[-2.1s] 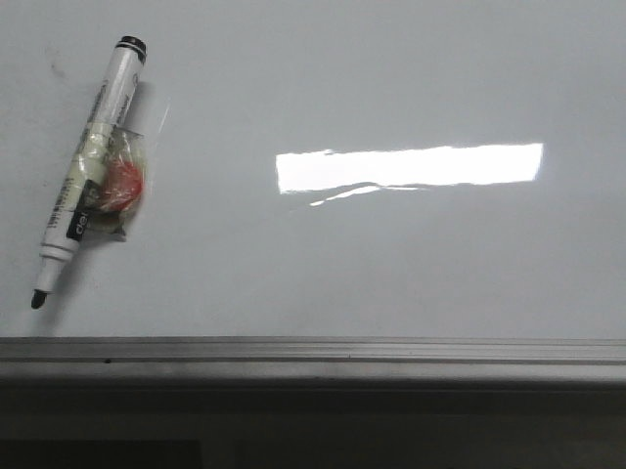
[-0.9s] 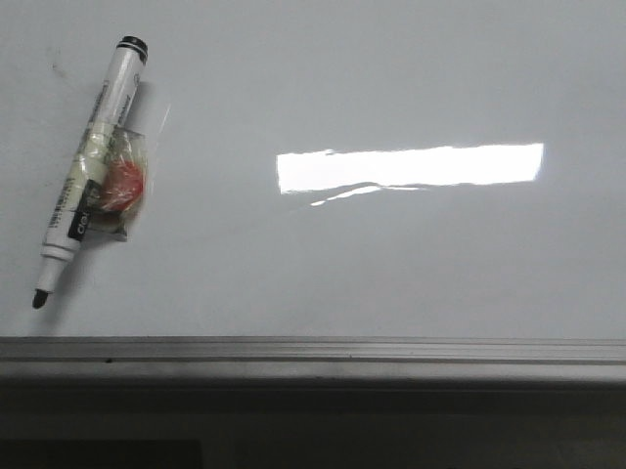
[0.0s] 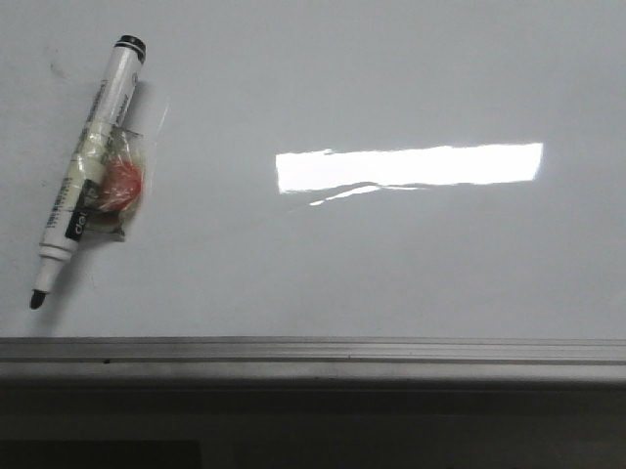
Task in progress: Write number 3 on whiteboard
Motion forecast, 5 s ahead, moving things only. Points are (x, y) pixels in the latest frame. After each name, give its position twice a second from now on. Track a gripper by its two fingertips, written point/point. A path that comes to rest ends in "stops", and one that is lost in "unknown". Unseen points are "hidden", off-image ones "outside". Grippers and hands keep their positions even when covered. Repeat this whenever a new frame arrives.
white marker with taped red magnet: (94, 166) (94, 166) (94, 166) (94, 166) (94, 166) (94, 166) (95, 166) (119, 133) (199, 89) (288, 97) (291, 100)
left gripper: outside outside outside outside outside (57, 201)/(0, 122) (101, 222)/(0, 142) (98, 211)/(69, 185) (161, 177)/(134, 138) (247, 190)/(222, 141) (257, 192)/(229, 127)
right gripper: outside outside outside outside outside outside outside outside outside (369, 40)/(404, 28) (288, 43)/(333, 38)

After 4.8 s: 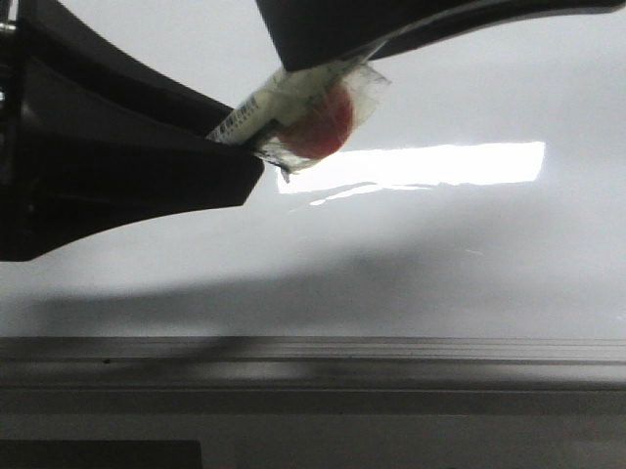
white marker with taped red magnet: (291, 90) (292, 94) (297, 16) (320, 0) (314, 52) (266, 62) (210, 59) (180, 65) (151, 71) (117, 124) (83, 177)
left gripper: (254, 182)/(230, 132) (237, 193)/(204, 108) (124, 145)/(77, 40) (100, 142)/(50, 33) (101, 145)/(51, 37) (134, 142)/(76, 37) (176, 137)/(107, 37) (181, 162)/(122, 97) (187, 187)/(137, 156) (159, 214)/(87, 126) (131, 241)/(36, 95)
right gripper: (277, 39)/(328, 34) (298, 47)/(337, 41) outside outside (303, 21)/(342, 20) (260, 12)/(301, 11) (205, 0)/(249, 0) outside outside outside outside

